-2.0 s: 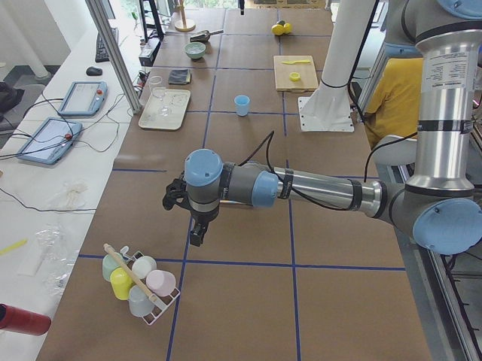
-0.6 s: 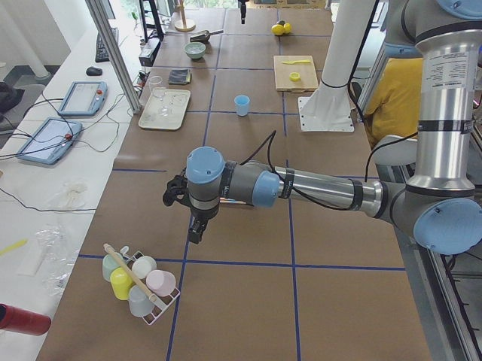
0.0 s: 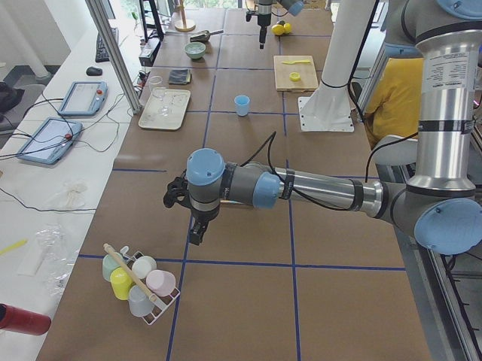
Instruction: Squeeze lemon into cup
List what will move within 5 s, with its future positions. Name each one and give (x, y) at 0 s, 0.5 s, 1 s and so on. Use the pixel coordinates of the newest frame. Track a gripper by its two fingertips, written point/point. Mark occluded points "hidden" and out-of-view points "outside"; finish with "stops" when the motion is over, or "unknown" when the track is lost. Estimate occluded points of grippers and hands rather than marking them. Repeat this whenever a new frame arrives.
yellow lemon slice: (294, 75) (294, 75) (294, 75) (294, 75) (294, 75) (294, 75) (294, 75) (294, 74) (293, 73) (283, 72) (269, 73)
robot's right gripper: (260, 49)/(261, 44) (281, 70)/(283, 64) (286, 78)/(289, 70) (290, 81)/(293, 73) (292, 82)/(294, 74) (292, 82)/(294, 75) (292, 82)/(293, 76) (292, 81)/(293, 75) (291, 77)/(293, 73) (280, 75)/(281, 73) (259, 81)/(262, 78)

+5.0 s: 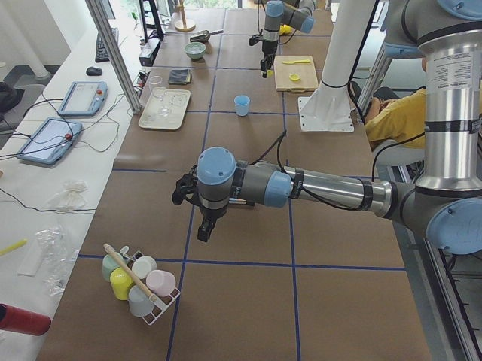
yellow lemon slice: (268, 73) (260, 80) (251, 88) (244, 94) hidden hidden hidden hidden hidden hidden hidden
robot's left gripper: (206, 236)/(218, 212) (206, 237)/(218, 212) (207, 237)/(218, 212) (206, 236)/(218, 212) (206, 236)/(218, 212) (207, 237)/(218, 212) (207, 236)/(218, 211) (212, 230)/(221, 207) (218, 216)/(224, 194) (217, 206)/(221, 187) (216, 207)/(220, 190)
robot's right gripper: (258, 81)/(261, 79) (243, 90)/(247, 87) (240, 96)/(244, 92) (240, 99)/(245, 96) (242, 101)/(247, 96) (241, 101)/(247, 96) (238, 97)/(245, 92) (238, 70)/(245, 64) (240, 51)/(243, 45) stops

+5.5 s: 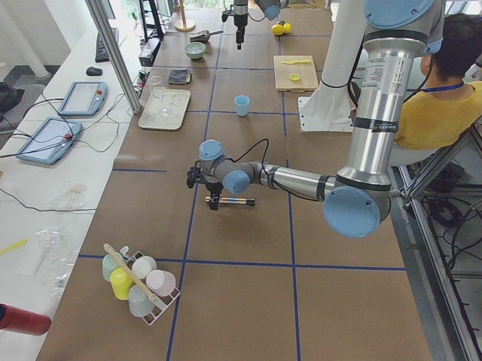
metal muddler with black tip: (230, 201) (229, 192) (228, 182) (228, 152) (229, 113) (230, 88) (231, 81) stops
robot's left gripper: (215, 209)/(219, 194) (216, 208)/(218, 198) (215, 195)/(216, 190) (208, 146)/(210, 141) (215, 102)/(218, 98) (217, 73)/(221, 70) (221, 71)/(225, 67) (229, 73)/(232, 70) (229, 75)/(231, 72) (228, 82)/(231, 78) (229, 87)/(232, 83)

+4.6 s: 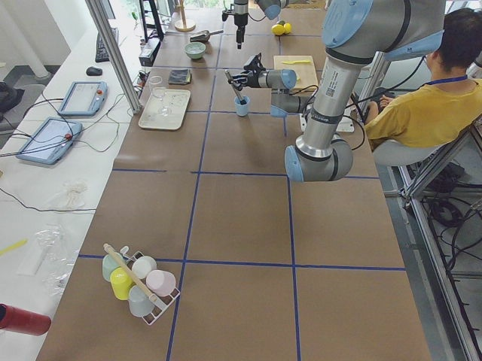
metal muddler with black tip: (235, 87) (234, 82) (233, 77) (230, 73) (218, 76) (215, 104) (217, 143) (220, 182) (224, 193) (227, 195) (229, 195)
robot's left gripper: (228, 83)/(231, 80) (229, 87)/(232, 83) (230, 83)/(233, 80) (224, 65)/(227, 62) (208, 62)/(212, 59) (203, 94)/(207, 91) (198, 146)/(201, 142) (206, 192)/(207, 187) (211, 201)/(211, 196) (215, 200)/(216, 195) (216, 199)/(217, 194)

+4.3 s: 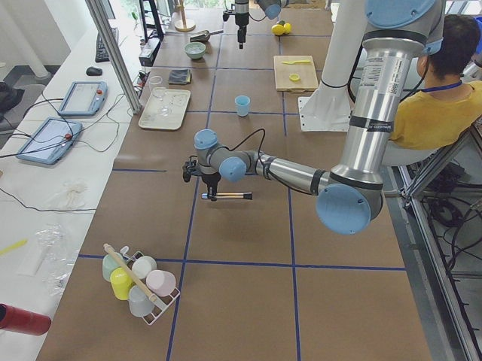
robot's left gripper: (214, 200)/(215, 195) (215, 200)/(216, 195) (219, 199)/(220, 194) (217, 197)/(220, 184) (191, 193)/(199, 176) (183, 214)/(193, 193) (186, 234)/(197, 209) (197, 247)/(206, 221) (201, 253)/(211, 227) (200, 258)/(209, 232) (205, 256)/(210, 229)
robot's right gripper: (241, 50)/(243, 44) (241, 50)/(243, 44) (241, 50)/(243, 44) (241, 50)/(243, 44) (235, 41)/(237, 35) (229, 27)/(230, 21) (235, 16)/(234, 10) (239, 14)/(238, 8) stops

